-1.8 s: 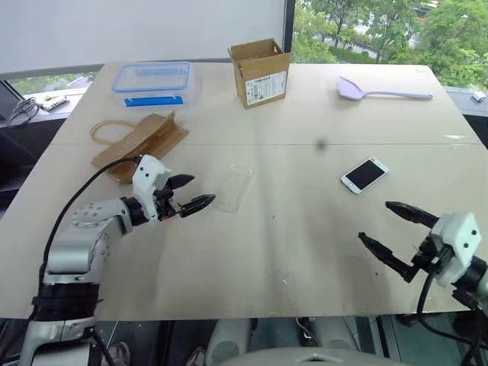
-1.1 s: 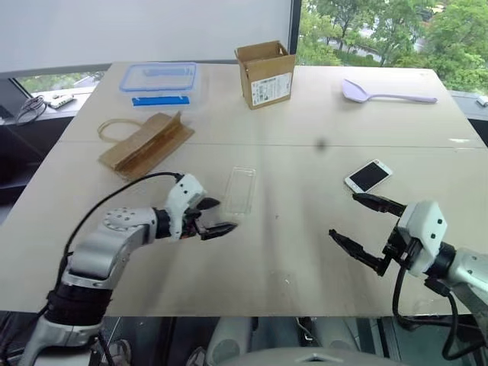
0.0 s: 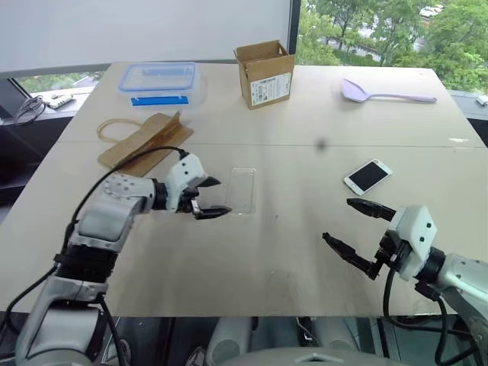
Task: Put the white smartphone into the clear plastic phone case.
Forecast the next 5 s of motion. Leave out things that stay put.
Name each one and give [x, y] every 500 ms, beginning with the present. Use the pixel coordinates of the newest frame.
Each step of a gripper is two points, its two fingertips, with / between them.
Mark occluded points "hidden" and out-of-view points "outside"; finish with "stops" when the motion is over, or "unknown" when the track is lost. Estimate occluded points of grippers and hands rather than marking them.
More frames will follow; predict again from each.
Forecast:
clear plastic phone case: [242, 191] [248, 191] [254, 190] [252, 188] [259, 192] [277, 201] [277, 201] [273, 202] [267, 203] stops
white smartphone: [368, 177] [368, 177] [371, 178] [372, 178] [372, 178] [371, 178] [365, 175] [362, 174] [355, 173] [353, 183] [353, 196]
left gripper: [222, 183]/[233, 210] [235, 181]/[245, 209] [244, 177]/[244, 207] [250, 186]/[249, 202] [268, 200]/[268, 205] [290, 200]/[294, 215] [288, 184]/[300, 212] [282, 177]/[297, 203] [282, 177]/[298, 202] [275, 178]/[292, 204] [266, 180]/[282, 206]
right gripper: [346, 201]/[323, 235] [342, 201]/[318, 235] [343, 201]/[320, 237] [344, 203]/[320, 239] [345, 203]/[319, 237] [356, 196]/[328, 222] [370, 174]/[360, 193] [358, 164]/[367, 186] [348, 163]/[360, 183] [350, 172]/[350, 189] [355, 185]/[338, 197]

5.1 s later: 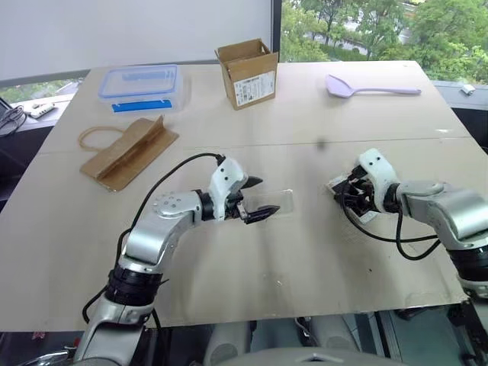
clear plastic phone case: [266, 203] [270, 204] [278, 204] [272, 204] [271, 204] [271, 204] [271, 204] [270, 208] stops
white smartphone: [353, 199] [332, 201] [336, 205] [325, 201] [292, 204] [281, 197] [279, 201] [279, 207] stops
left gripper: [264, 180]/[281, 207] [236, 194]/[254, 222] [231, 200]/[246, 233] [225, 194]/[239, 229] [220, 197]/[235, 230] [217, 203]/[234, 235] [216, 204]/[233, 236] [219, 207]/[235, 239] [217, 213]/[232, 246] [221, 210]/[237, 242] [221, 208]/[237, 236]
right gripper: [356, 188]/[336, 199] [336, 190]/[319, 208] [350, 196]/[332, 223] [340, 192]/[325, 218] [305, 192]/[298, 218] [294, 185]/[289, 209] [289, 189]/[290, 212] [291, 194]/[288, 220] [291, 192]/[287, 226] [262, 192]/[263, 196] [261, 204]/[261, 207]

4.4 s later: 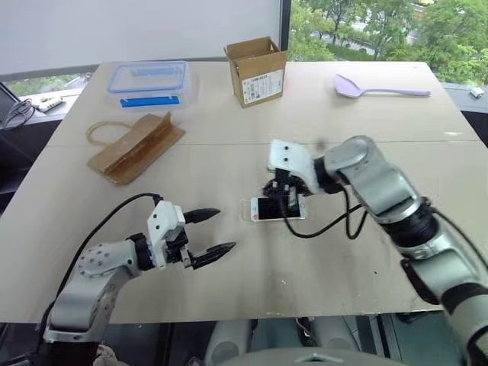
clear plastic phone case: [268, 210] [270, 211] [269, 211] [269, 211] [269, 211] [270, 210] [282, 207] [291, 206] stops
white smartphone: [278, 207] [281, 209] [281, 209] [281, 209] [278, 209] [273, 208] [282, 206] [291, 205] stops
left gripper: [221, 210]/[236, 243] [220, 208]/[237, 239] [226, 210]/[236, 228] [232, 212]/[235, 216] [237, 213]/[239, 215] [240, 212]/[241, 215] [253, 212]/[254, 214] [261, 212]/[263, 214] [261, 212]/[262, 214] [257, 210]/[259, 212] [254, 198]/[256, 201]
right gripper: [264, 188]/[265, 193] [255, 204]/[255, 207] [285, 204]/[286, 207] [316, 204]/[316, 207] [314, 206]/[314, 209] [303, 208]/[303, 211] [310, 204]/[311, 207] [319, 201]/[320, 205] [318, 201]/[318, 204] [313, 200]/[313, 203] [317, 195]/[317, 198]

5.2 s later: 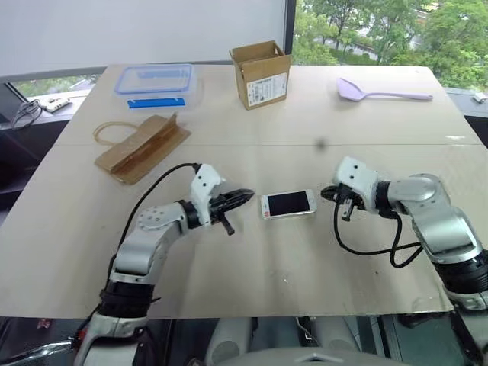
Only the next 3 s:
left gripper: [253, 191]/[255, 194] [274, 201]/[275, 203] [274, 204]/[275, 206] [275, 210]/[277, 213] [264, 198]/[271, 204] [254, 185]/[265, 195] [236, 175]/[256, 190]
right gripper: [320, 191]/[321, 194] [307, 191]/[307, 194] [303, 198]/[303, 201] [294, 204]/[295, 207] [305, 199]/[299, 210] [315, 194]/[302, 212] [339, 195]/[320, 217]

